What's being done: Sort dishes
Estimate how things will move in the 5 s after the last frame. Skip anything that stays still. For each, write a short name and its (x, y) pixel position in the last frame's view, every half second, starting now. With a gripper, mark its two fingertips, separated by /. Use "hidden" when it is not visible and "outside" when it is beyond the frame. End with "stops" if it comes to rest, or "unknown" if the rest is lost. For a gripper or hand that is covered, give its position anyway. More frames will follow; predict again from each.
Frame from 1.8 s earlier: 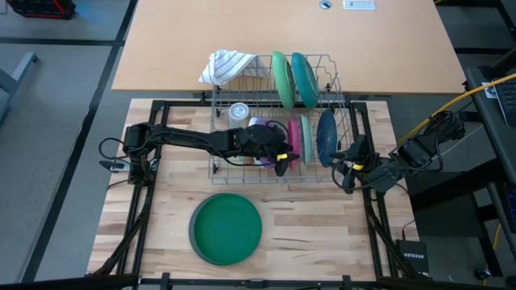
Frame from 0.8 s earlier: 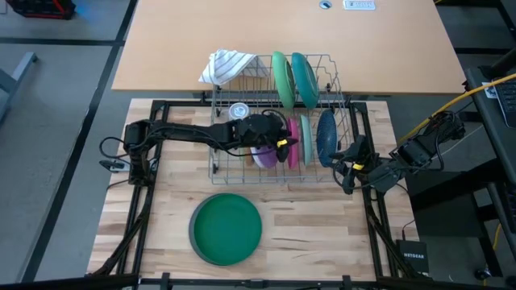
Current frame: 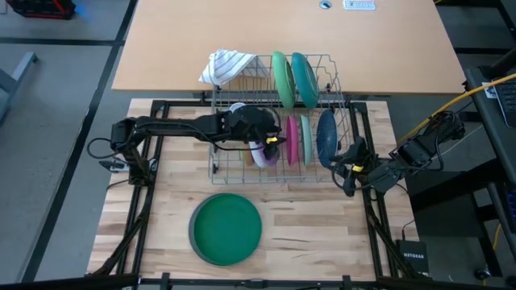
dark green plate: (227, 229) (227, 229) (227, 229) (227, 229) (228, 229) (231, 224) (230, 224) (230, 222) (231, 218) (229, 215) (234, 213)
gray plate: (224, 230) (224, 230) (224, 230) (224, 230) (224, 230) (227, 225) (227, 225) (228, 223) (230, 219) (230, 215) (229, 214)
robot's left gripper: (283, 130)/(287, 139) (270, 180)/(268, 192) (232, 236)/(230, 249) (210, 253)/(205, 265) (208, 247)/(204, 258) (210, 246)/(208, 253) (210, 246)/(209, 252) (213, 248)/(212, 250) (219, 240)/(217, 246) (219, 241)/(219, 242) (233, 250)/(233, 250)
robot's right gripper: (327, 167)/(329, 160) (328, 183)/(329, 176) (311, 202)/(313, 196) (300, 218)/(302, 211) (299, 218)/(301, 212) (299, 218)/(301, 212) (299, 218)/(301, 211) (299, 218)/(301, 211) (299, 218)/(301, 212) (297, 227)/(298, 220) (299, 219)/(300, 212)

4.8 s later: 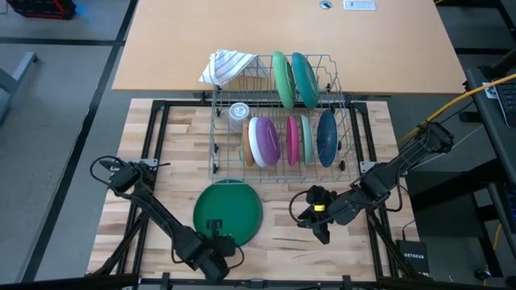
dark green plate: (227, 214) (245, 211) (264, 208) (271, 151) (268, 64) (256, 49) (256, 54) (258, 61) (260, 67) (260, 72) (264, 68)
robot's left gripper: (225, 246)/(225, 246) (247, 261)/(247, 261) (268, 263)/(268, 263) (275, 196)/(275, 196) (274, 94)/(274, 94) (265, 61)/(265, 61) (260, 58)/(260, 58) (250, 62)/(250, 62) (255, 66)/(255, 66) (257, 70)/(257, 70) (260, 72)/(260, 72)
robot's right gripper: (298, 226)/(299, 219) (304, 200)/(306, 192) (325, 169)/(328, 161) (347, 135)/(351, 129) (344, 136)/(349, 130) (343, 137)/(348, 133) (344, 134)/(349, 129) stops

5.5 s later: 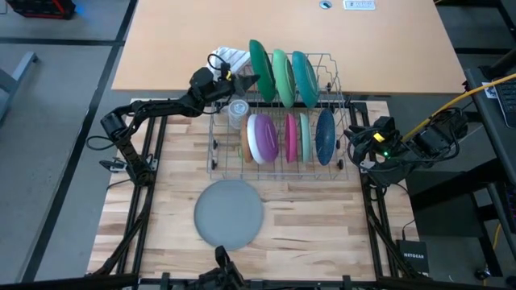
robot's left gripper: (260, 76)/(260, 76) (260, 83)/(260, 83) (264, 78)/(264, 78) (267, 86)/(267, 86) (267, 85)/(267, 85) (270, 85)/(270, 85) (266, 78)/(266, 78) (263, 77)/(263, 77) (262, 85)/(262, 85) (259, 84)/(261, 86) (251, 81)/(252, 81)

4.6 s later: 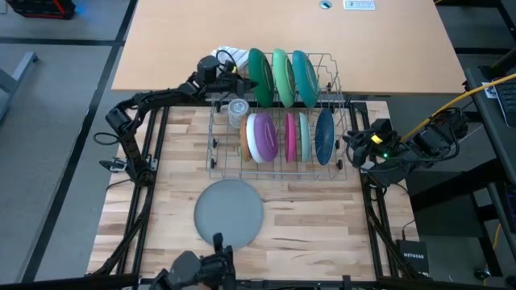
robot's left gripper: (257, 83)/(260, 84) (251, 82)/(252, 83) (245, 90)/(243, 95) (228, 167)/(226, 174) (206, 223)/(203, 230) (200, 232)/(197, 238) (205, 233)/(202, 240) (209, 228)/(207, 234) (210, 226)/(208, 232) (215, 229)/(215, 230) (225, 242)/(224, 243)
robot's right gripper: (343, 137)/(348, 133) (343, 139)/(347, 135) (335, 151)/(340, 146) (313, 177)/(317, 172) (286, 214)/(290, 209) (277, 230)/(281, 224) (276, 228)/(280, 223) (277, 231)/(281, 226) (274, 233)/(278, 228) (281, 238)/(283, 228) (294, 205)/(299, 195)

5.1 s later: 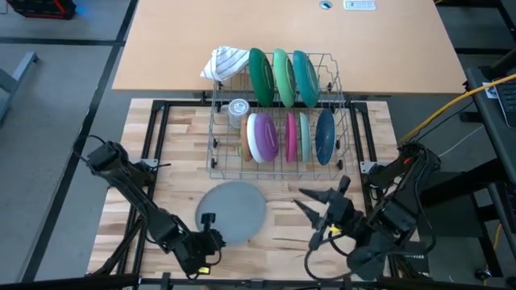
gray plate: (231, 213) (248, 203) (229, 126) (221, 78) (221, 63) (223, 59) (232, 65) (233, 68) (235, 72) (234, 72) (247, 77)
robot's left gripper: (226, 244)/(226, 244) (229, 232)/(229, 232) (222, 155)/(222, 155) (218, 87)/(218, 87) (217, 68)/(217, 68) (210, 63)/(210, 63) (219, 63)/(219, 63) (222, 66)/(222, 66) (231, 78)/(232, 78) (234, 87)/(236, 87) (238, 94)/(240, 96)
robot's right gripper: (295, 199)/(300, 190) (321, 155)/(326, 148) (343, 113)/(350, 109) (337, 118)/(344, 115) (327, 127)/(334, 124) (326, 126)/(333, 123) (326, 126)/(333, 123) (326, 126)/(333, 123) (325, 128)/(332, 125) (325, 129)/(331, 126) (323, 132)/(330, 129)

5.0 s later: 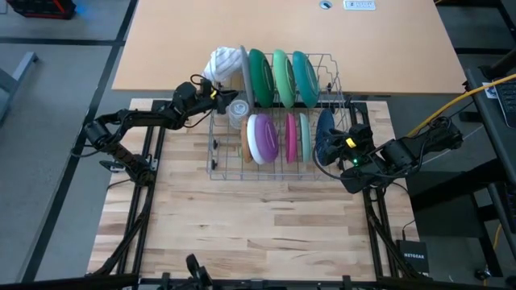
robot's left gripper: (238, 94)/(240, 96) (233, 88)/(235, 91) (201, 103)/(204, 109) (189, 129)/(191, 134) (192, 136)/(194, 141) (192, 135)/(193, 140) (192, 135)/(193, 140) (192, 135)/(193, 140) (191, 133)/(193, 139) (191, 134)/(193, 138) (191, 140)/(193, 144)
robot's right gripper: (323, 132)/(330, 129) (323, 132)/(330, 129) (337, 124)/(343, 123) (334, 156)/(336, 154) (339, 173)/(338, 170) (337, 179)/(335, 178) (303, 211)/(302, 206) (321, 190)/(319, 186) (338, 199)/(333, 194) (330, 205)/(326, 199) (330, 209)/(326, 203)

